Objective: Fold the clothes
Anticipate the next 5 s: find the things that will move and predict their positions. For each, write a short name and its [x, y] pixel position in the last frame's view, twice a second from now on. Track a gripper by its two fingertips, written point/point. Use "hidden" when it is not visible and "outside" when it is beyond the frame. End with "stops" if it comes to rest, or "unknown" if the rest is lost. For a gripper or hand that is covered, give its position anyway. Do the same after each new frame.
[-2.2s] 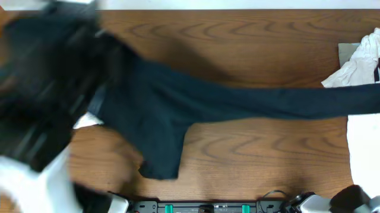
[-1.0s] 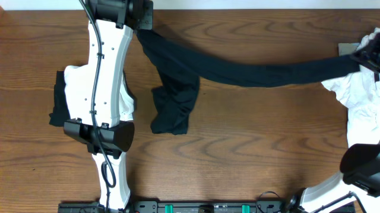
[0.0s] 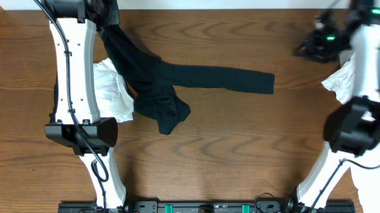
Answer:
black leggings with red waistband: [165, 80] [165, 80] [165, 80] [165, 80] [165, 80] [165, 80] [169, 80] [174, 90] [178, 92] [189, 83] [184, 82]
robot's left gripper: [101, 17]/[102, 17] [101, 19]/[102, 19] [102, 20]/[102, 20] [102, 22]/[103, 22] [102, 22]/[103, 22] [102, 22]/[103, 22] [101, 24]/[102, 24] [94, 43]/[95, 43] [81, 52]/[82, 52] [139, 32]/[140, 32] [131, 28]/[132, 28]
robot's right gripper: [290, 54]/[299, 58] [255, 80]/[266, 79] [251, 89]/[262, 85] [255, 68]/[270, 61] [251, 89]/[264, 83] [258, 94]/[259, 94] [282, 74]/[282, 74] [334, 67]/[334, 67] [345, 72]/[345, 72] [315, 63]/[315, 63] [309, 55]/[310, 55]

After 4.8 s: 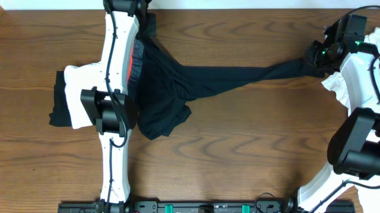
black leggings with red waistband: [184, 83] [184, 82] [183, 79] [183, 79] [183, 79] [183, 79] [183, 79] [183, 79] [185, 80] [194, 84] [198, 83]
robot's left gripper: [139, 32]/[139, 32] [125, 26]/[126, 26] [118, 35]/[126, 35] [92, 37]/[107, 36] [33, 67]/[61, 64] [35, 65]/[63, 61] [37, 63]/[65, 59] [41, 59]/[69, 56] [41, 59]/[69, 56] [43, 57]/[70, 54] [50, 50]/[77, 47]
robot's right gripper: [306, 59]/[306, 59] [318, 52]/[318, 52] [301, 61]/[304, 63] [258, 64]/[271, 65] [190, 100]/[201, 97] [185, 109]/[185, 109] [225, 81]/[229, 80] [188, 107]/[198, 103] [184, 112]/[184, 112] [259, 79]/[261, 79] [292, 83]/[299, 82]

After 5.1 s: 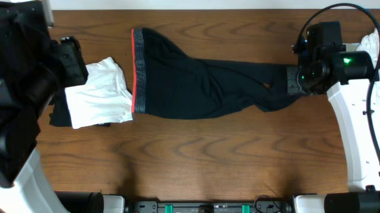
black leggings with red waistband: [199, 83] [199, 83] [199, 83] [199, 83] [199, 84] [199, 86] [196, 85] [201, 98] [201, 98] [201, 97] [198, 92]
robot's left gripper: [54, 51]/[80, 48] [117, 87]/[133, 86] [128, 105]/[144, 104] [137, 109]/[138, 109] [123, 101]/[123, 101] [115, 102]/[115, 102] [105, 105]/[106, 104] [102, 104]/[103, 104] stops
robot's right gripper: [287, 84]/[300, 84] [272, 87]/[293, 91] [272, 91]/[295, 96] [272, 90]/[294, 95] [275, 105]/[294, 112] [272, 99]/[281, 104] [296, 115]/[296, 115] [301, 112]/[317, 120] [293, 122]/[307, 129] [300, 120]/[300, 120] [315, 91]/[332, 100]

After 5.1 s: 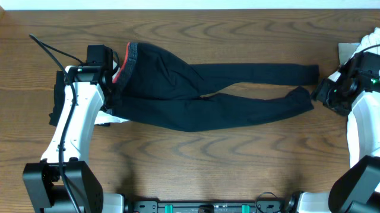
robot's left gripper: [102, 104]/[103, 104] [102, 104]/[103, 104] [102, 104]/[103, 104] [102, 104]/[103, 104] [102, 103]/[103, 103] [102, 103]/[103, 103] [102, 103]/[103, 103] [100, 103]/[105, 102] [101, 105]/[109, 104] [97, 101]/[107, 99] [113, 100]/[123, 98]
robot's right gripper: [313, 94]/[330, 104] [308, 97]/[322, 105] [305, 103]/[307, 104] [334, 118]/[334, 118] [335, 114]/[344, 122] [311, 116]/[321, 122] [312, 118]/[312, 118] [320, 103]/[327, 109] [294, 120]/[300, 124] [317, 124]/[317, 124] [312, 120]/[321, 128]

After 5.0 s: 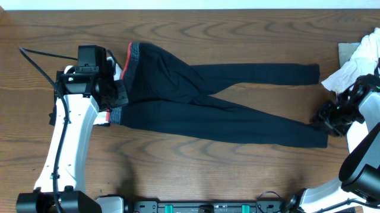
black leggings with red waistband: [199, 99] [199, 99] [203, 97] [208, 95] [211, 93] [211, 93] [210, 95] [208, 97] [208, 96] [215, 101] [226, 110]
robot's left gripper: [115, 100]/[125, 98] [125, 99]/[135, 98] [125, 99]/[135, 97] [123, 99]/[137, 97] [126, 119]/[139, 117] [130, 135]/[143, 131] [138, 133]/[139, 133] [125, 123]/[126, 123] [121, 123]/[122, 123] [121, 123]/[121, 123] [109, 119]/[110, 119]
robot's right gripper: [312, 122]/[322, 130] [318, 131]/[322, 134] [341, 105]/[341, 105] [339, 103]/[349, 114] [335, 114]/[346, 127] [334, 115]/[345, 127] [334, 115]/[344, 126] [334, 115]/[345, 127] [323, 121]/[332, 132] [326, 121]/[326, 121] [370, 126]/[370, 126]

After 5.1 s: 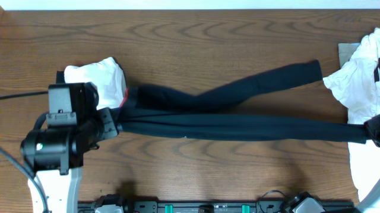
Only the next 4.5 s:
black leggings with red waistband: [228, 111] [237, 116] [220, 108] [214, 89] [216, 91] [217, 90] [241, 103] [232, 104] [227, 106] [227, 106]
robot's left gripper: [105, 123]/[105, 122] [97, 123]/[98, 123] [103, 112]/[104, 112] [85, 95]/[86, 95] [91, 70]/[92, 70] [119, 72]/[119, 71] [113, 105]/[114, 105] [118, 85]/[121, 85] [117, 98]/[128, 96] [133, 116]/[143, 115]
robot's right gripper: [377, 130]/[377, 130] outside [360, 90]/[360, 90] [379, 71]/[379, 71] outside outside outside [368, 84]/[368, 84] [362, 80]/[369, 89] [361, 80]/[369, 90]

